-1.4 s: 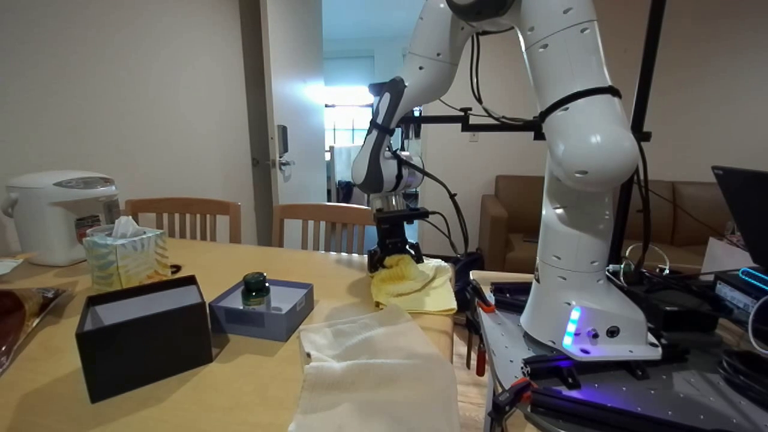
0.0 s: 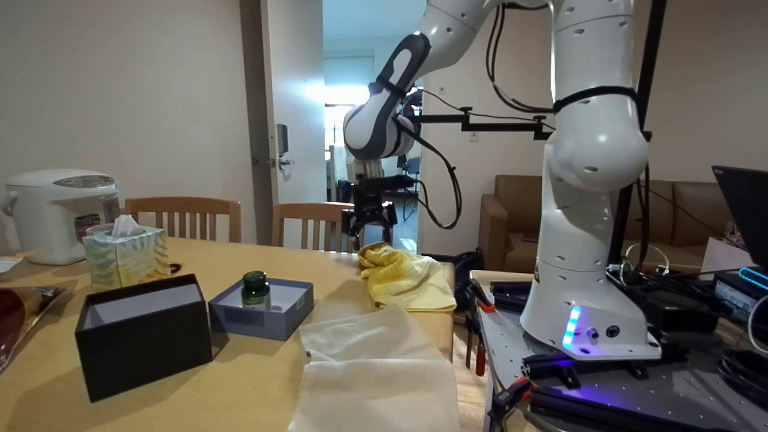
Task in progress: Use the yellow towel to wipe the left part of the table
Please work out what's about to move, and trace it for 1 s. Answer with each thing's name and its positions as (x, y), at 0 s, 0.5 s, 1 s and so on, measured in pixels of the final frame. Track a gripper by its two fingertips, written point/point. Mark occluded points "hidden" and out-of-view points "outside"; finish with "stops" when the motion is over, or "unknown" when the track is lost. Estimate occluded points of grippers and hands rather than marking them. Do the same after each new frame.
gripper: (388, 245)/(360, 252) (358, 186)/(331, 188) (358, 182)/(333, 184)

